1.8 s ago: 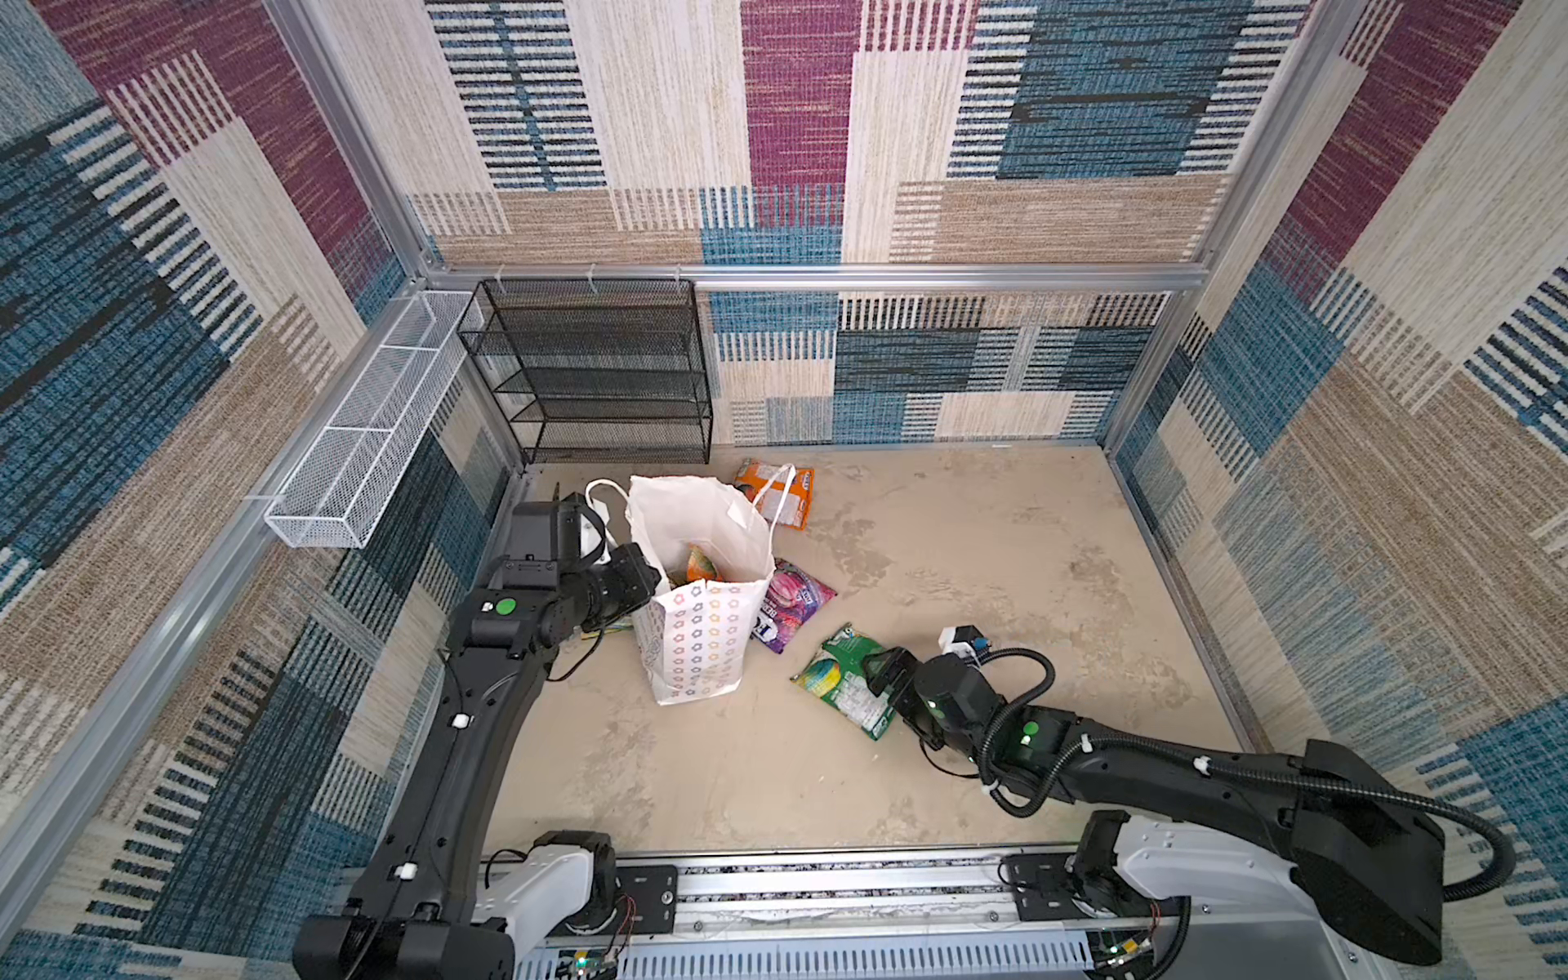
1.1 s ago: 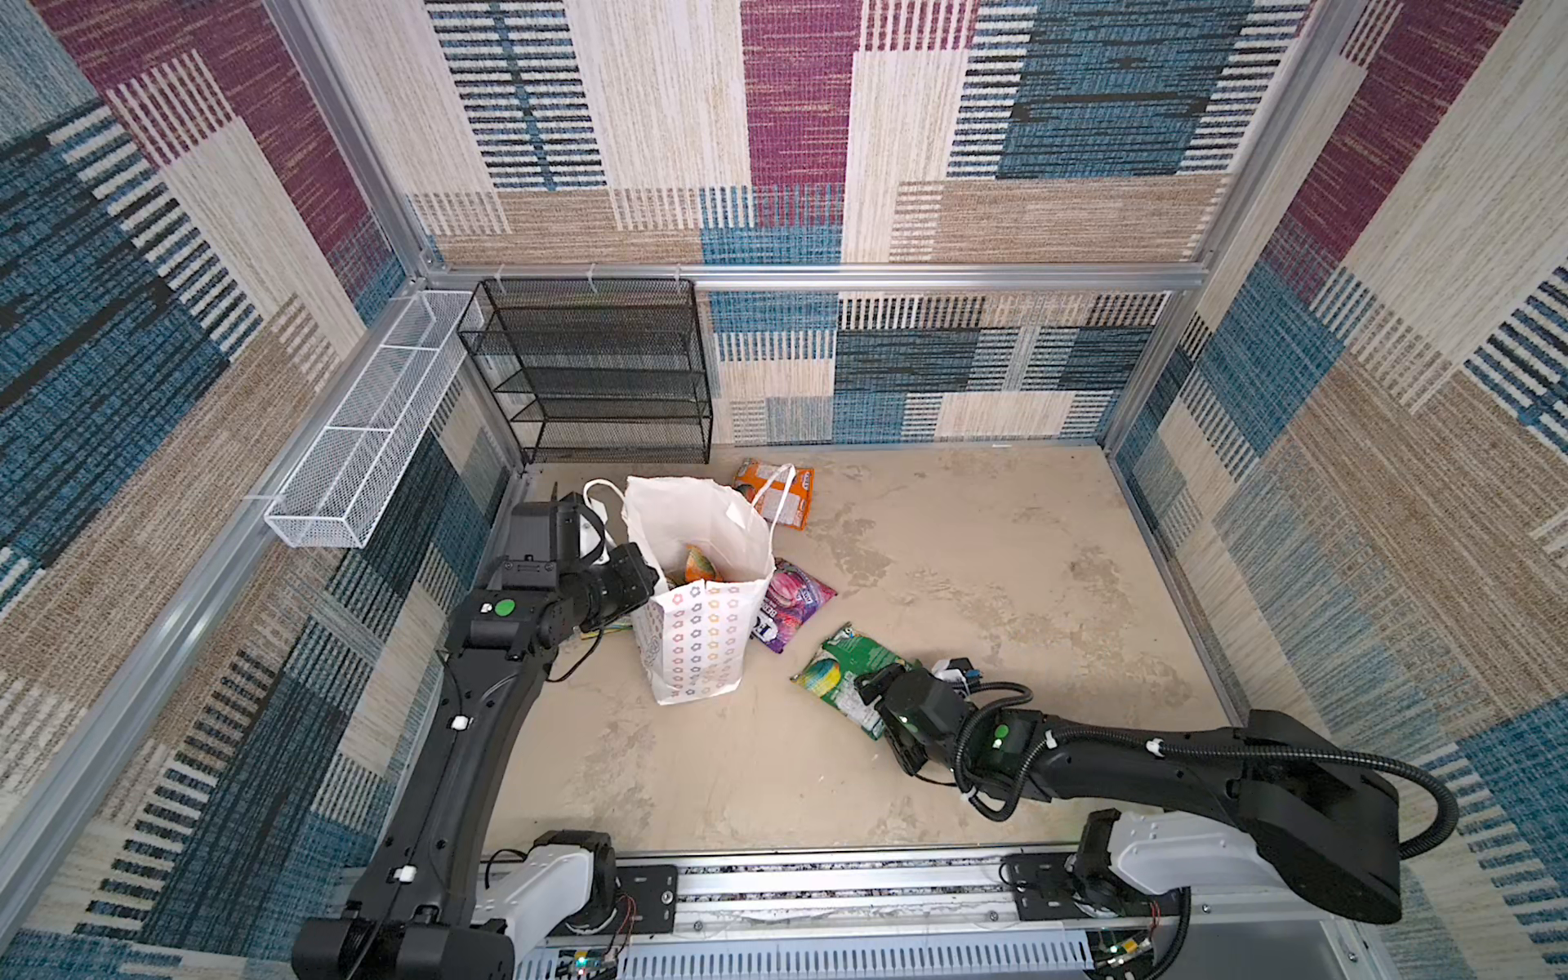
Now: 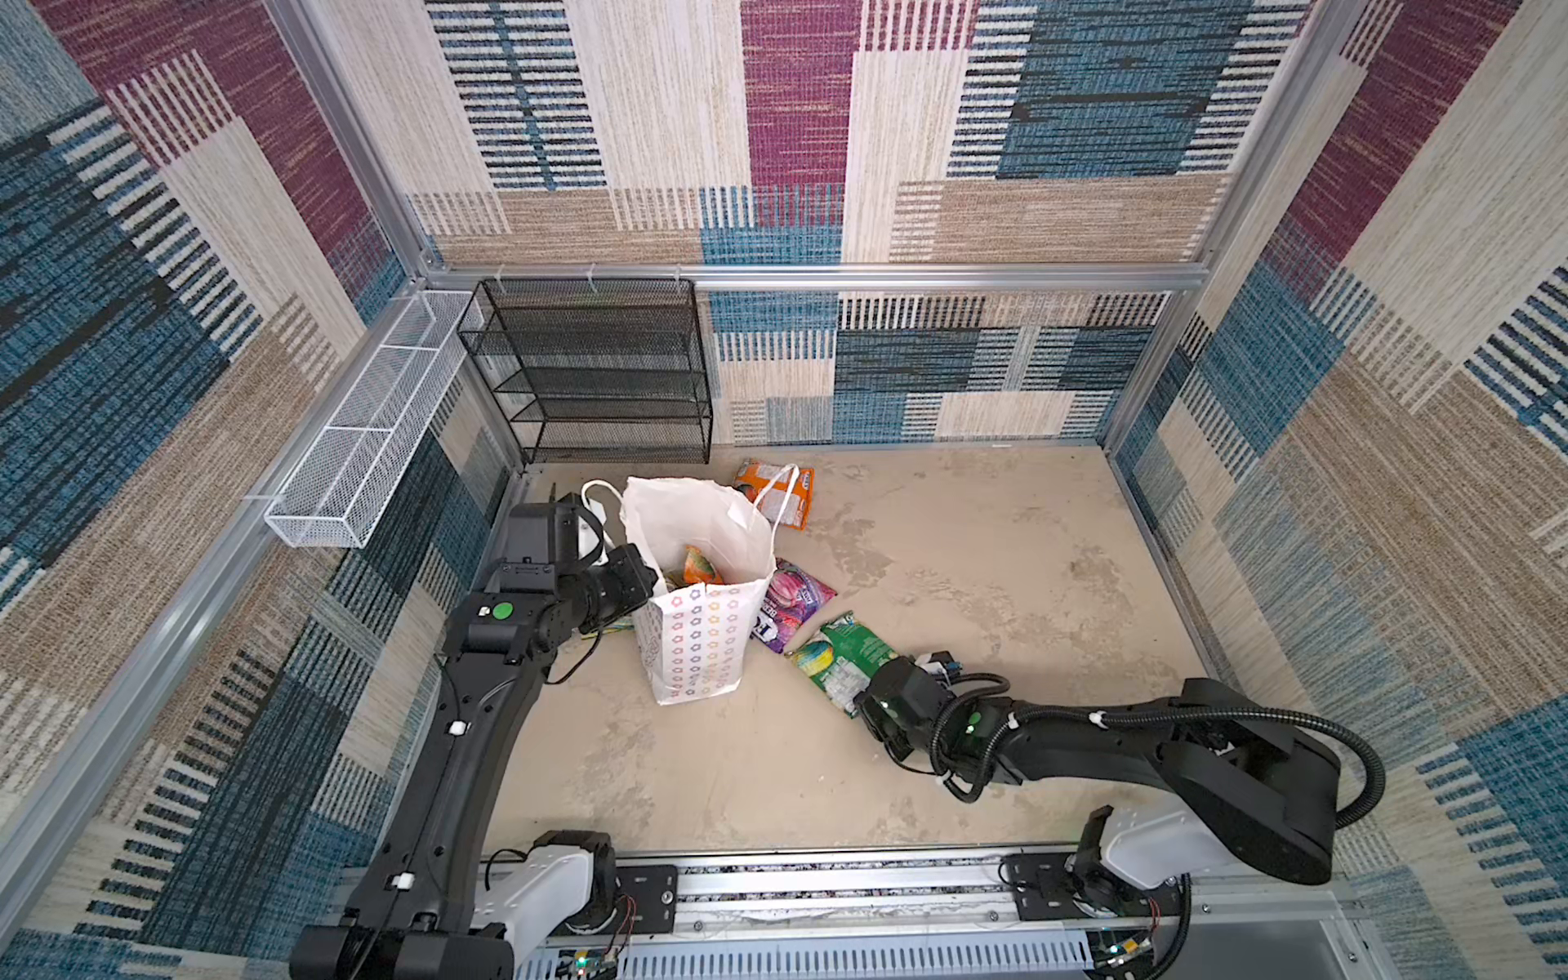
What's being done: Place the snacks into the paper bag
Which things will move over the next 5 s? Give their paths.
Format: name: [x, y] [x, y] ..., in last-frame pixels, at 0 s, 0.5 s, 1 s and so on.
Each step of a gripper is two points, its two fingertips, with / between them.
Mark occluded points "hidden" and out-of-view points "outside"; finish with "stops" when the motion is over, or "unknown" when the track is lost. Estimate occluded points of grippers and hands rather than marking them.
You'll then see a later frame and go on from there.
green snack packet: [848, 664] [853, 649] [863, 615] [882, 549] [838, 493] [759, 473] [716, 495] [691, 514] [683, 522] [681, 536] [683, 549]
robot's right gripper: [858, 700]/[859, 702] [856, 663]/[857, 665] [866, 629]/[867, 630] [882, 565]/[883, 566] [850, 517]/[851, 517] [758, 491]/[759, 492] [709, 520]/[711, 520] [692, 530]/[694, 531] [688, 529]/[690, 529] [681, 531]/[683, 532] [644, 522]/[672, 532]

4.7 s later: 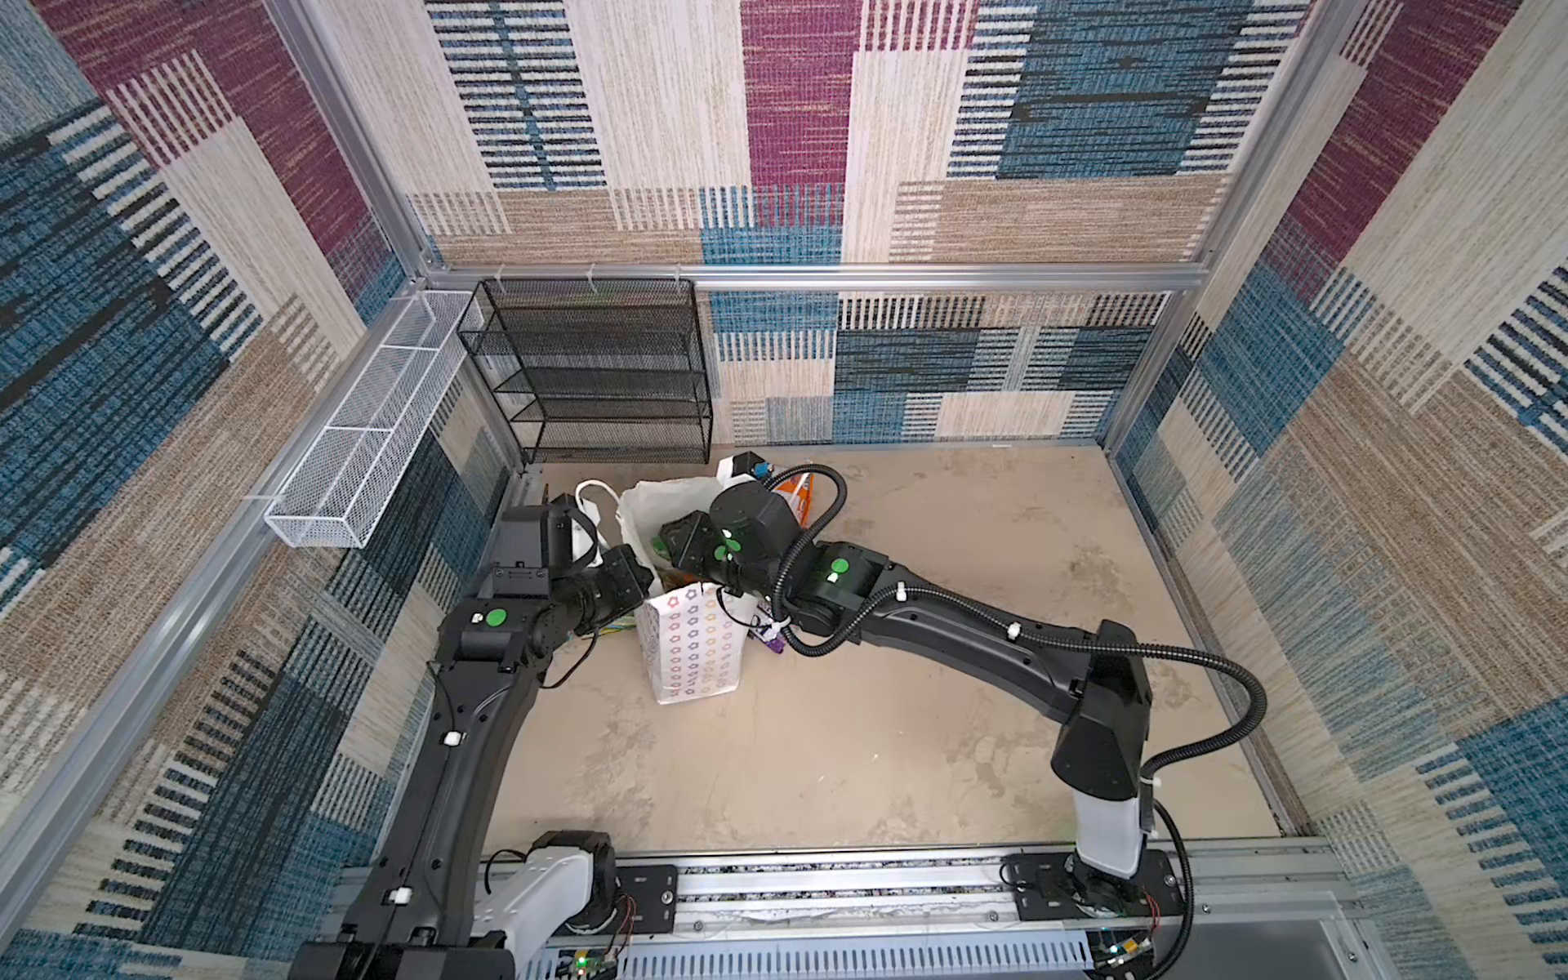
white patterned paper bag: [691, 583] [693, 585] [696, 586] [698, 588] [740, 562] [781, 537] [877, 571] [905, 575] stops
green snack packet: [679, 544] [685, 552] [692, 560] [698, 568] [744, 546] [789, 524] [884, 550] [910, 563] stops
robot's left gripper: [648, 576]/[650, 574] [648, 576]/[650, 574] [648, 576]/[650, 574] [648, 576]/[650, 574] [647, 568]/[650, 566] [748, 520]/[751, 519] [856, 540]/[858, 539] [873, 551]/[882, 548] [833, 541]/[895, 530] [736, 589]/[803, 584] [702, 646]/[759, 622]
robot's right gripper: [662, 529]/[676, 535] [635, 495]/[682, 507] [799, 476]/[866, 489] [781, 487]/[799, 490] [761, 449]/[763, 449] [835, 429]/[837, 429] [938, 464]/[940, 464] [953, 477]/[955, 477] stops

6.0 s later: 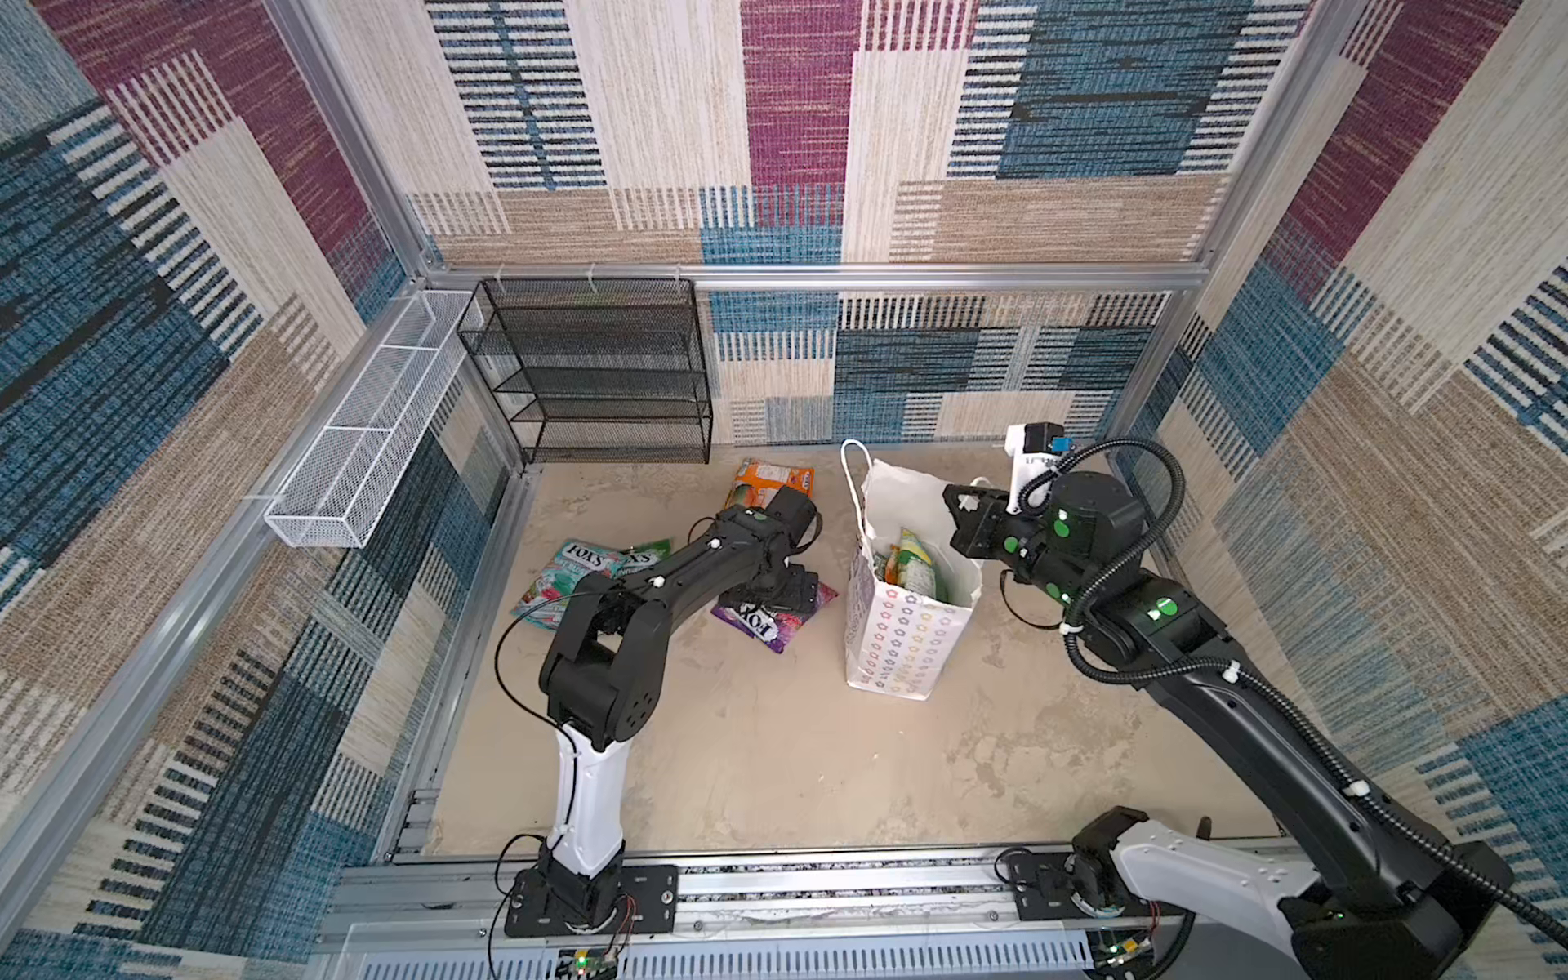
purple snack packet: [777, 605] [776, 607] [774, 610] [774, 617] [774, 603] [844, 549] [915, 496] [930, 509] [931, 539] [928, 556] [924, 576]
robot's left gripper: [745, 601]/[803, 608] [746, 611]/[800, 620] [760, 619]/[782, 622] [768, 626]/[778, 626] [758, 607]/[769, 607] [775, 542]/[787, 540] [887, 508]/[900, 509] [921, 515]/[934, 517] [913, 547]/[924, 549] [912, 562]/[924, 564] [910, 565]/[933, 568]

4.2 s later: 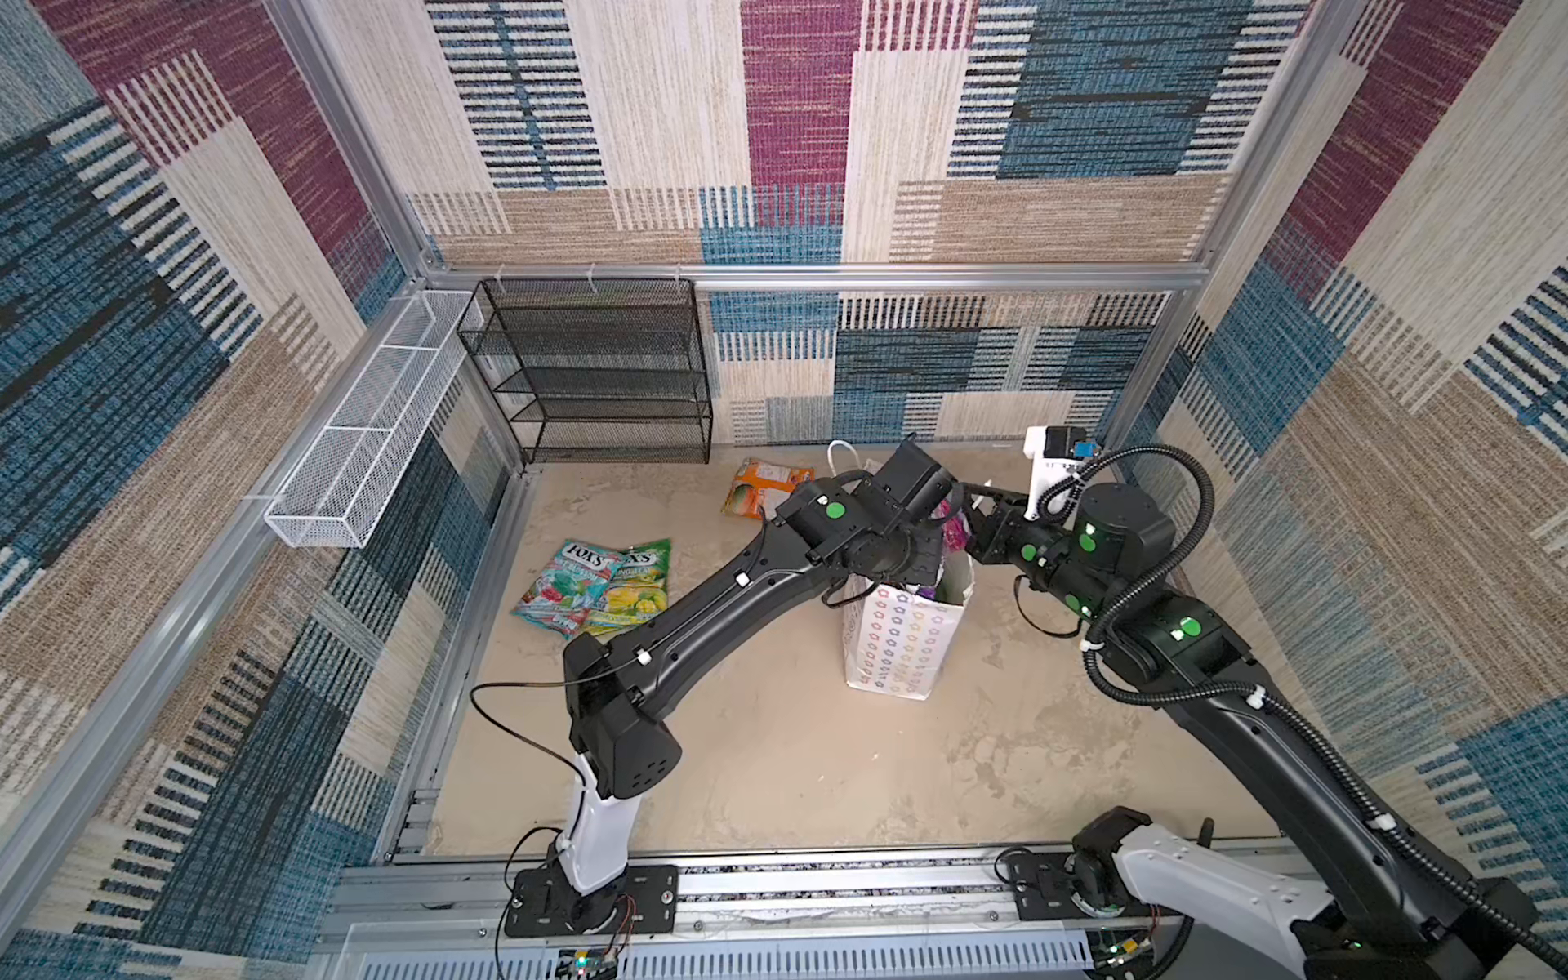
purple snack packet: [931, 544] [926, 564] [923, 578] stops
robot's left gripper: [910, 557]/[922, 559] [911, 563]/[926, 566] [910, 562]/[933, 565] [897, 547]/[947, 554] [842, 538]/[917, 553] [757, 542]/[831, 549] [715, 566]/[780, 556] [726, 551]/[784, 542] [714, 517]/[766, 512] [719, 508]/[761, 499] [735, 508]/[764, 500]

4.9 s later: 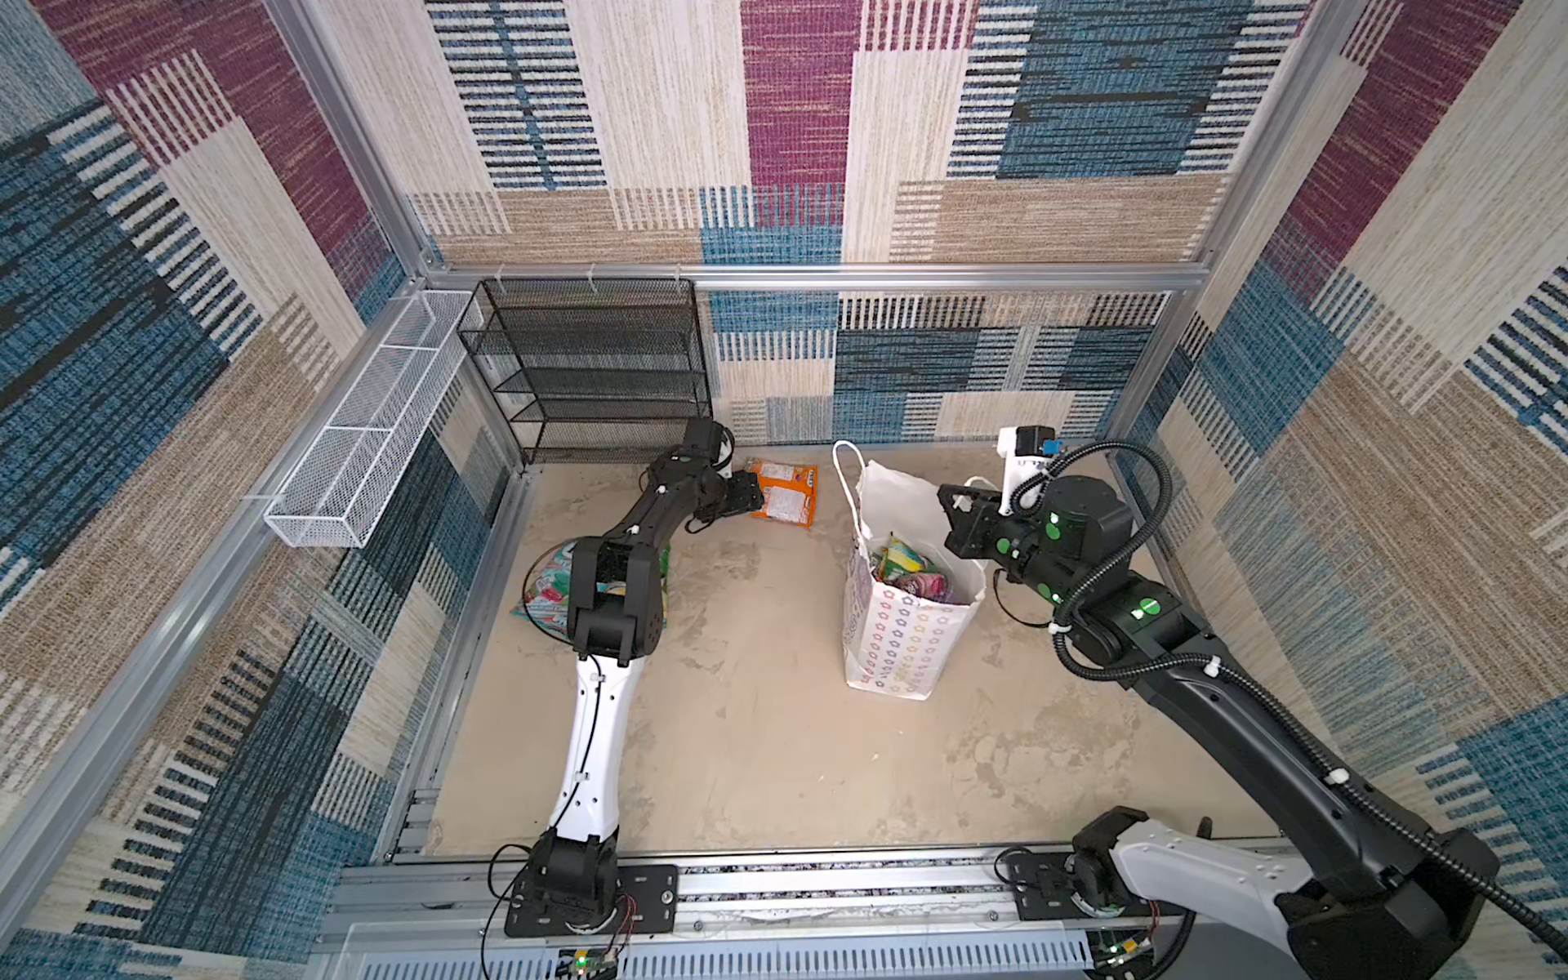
orange snack packet: [779, 492] [787, 489] [789, 500] [786, 519] [780, 521] [750, 559] [723, 544] [798, 519] [873, 495] [916, 488] [908, 506]
robot's left gripper: [732, 509]/[765, 500] [752, 508]/[758, 505] [760, 522]/[762, 521] [754, 539]/[755, 538] [755, 535]/[756, 534] [748, 533]/[749, 532] [714, 519]/[715, 518] [729, 456]/[730, 455] [895, 448]/[898, 448] [928, 467]/[930, 467] [935, 479]/[937, 479]

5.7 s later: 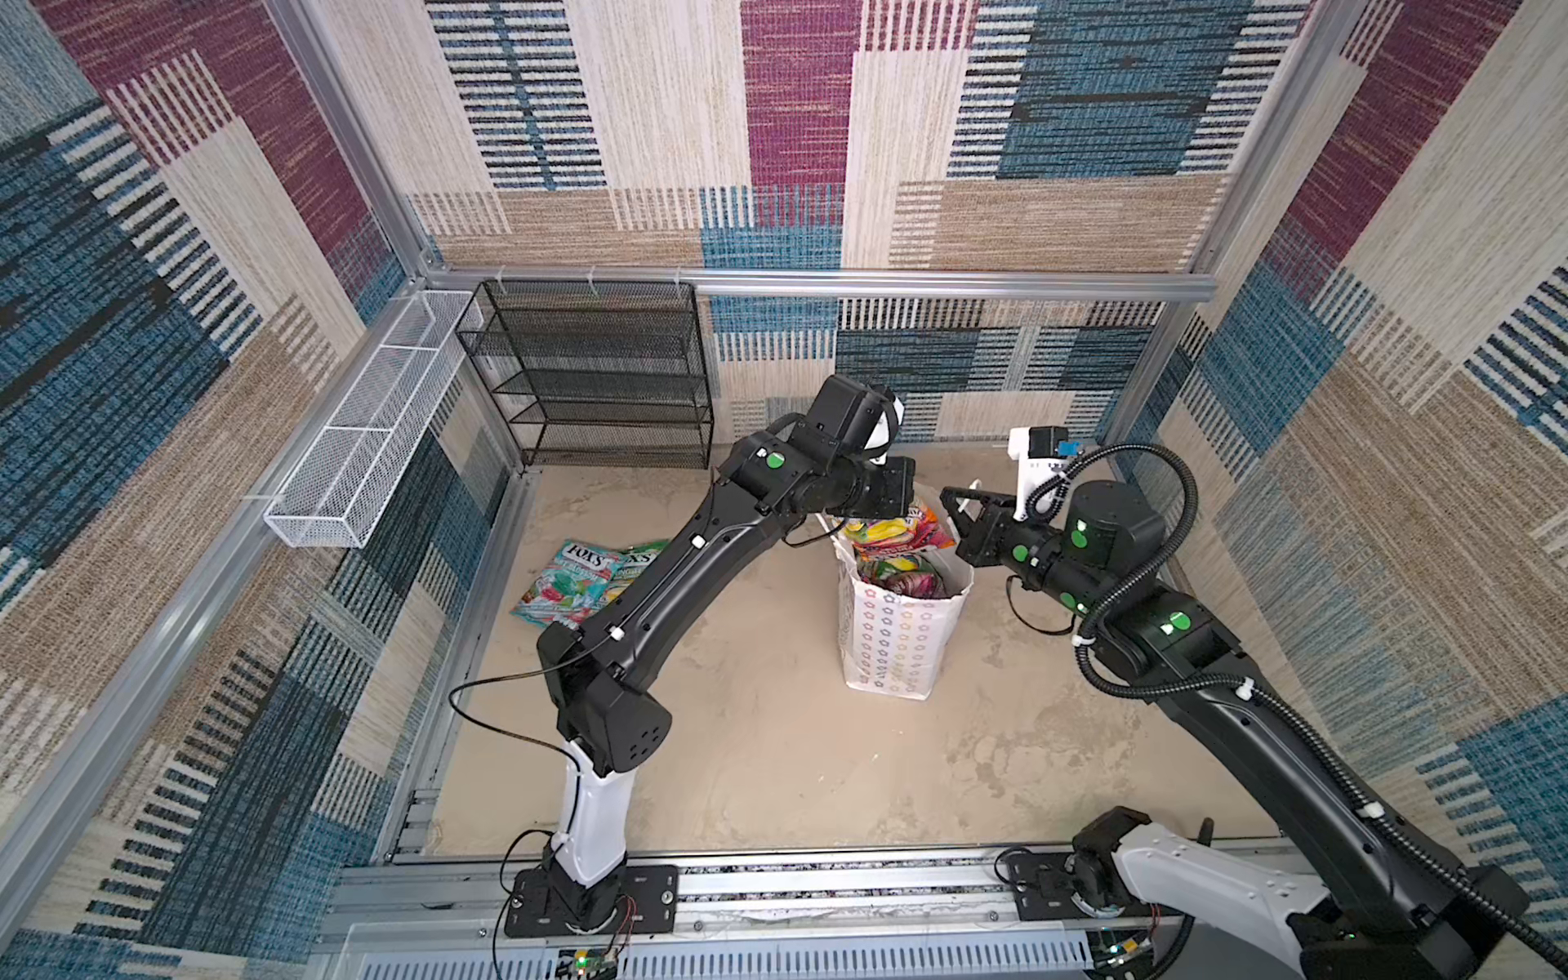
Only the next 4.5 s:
white patterned paper bag: [902, 586] [900, 587] [898, 588] [893, 589] [887, 590] [889, 588] [839, 588] [789, 588] stops
purple snack packet: [911, 586] [909, 586] [907, 586] [902, 589] [894, 595] [894, 595] [840, 595] [787, 595] stops
orange snack packet: [897, 532] [896, 544] [895, 556] [890, 559] [882, 556] [885, 556] [834, 561] [784, 566] stops
robot's left gripper: [909, 494]/[911, 495] [924, 534]/[926, 534] [930, 564]/[943, 564] [893, 519]/[945, 518] [787, 491]/[857, 488] [762, 501]/[813, 490] [800, 469]/[801, 469] [761, 486]/[763, 485] [720, 504]/[780, 481] [670, 531]/[734, 509]
robot's right gripper: [942, 493]/[943, 493] [935, 492]/[936, 492] [935, 491]/[936, 491] [936, 475]/[937, 475] [938, 487]/[940, 487] [937, 488]/[939, 488] [921, 492]/[922, 492] [880, 498]/[881, 498] [895, 497]/[896, 497] [898, 496]/[899, 496]

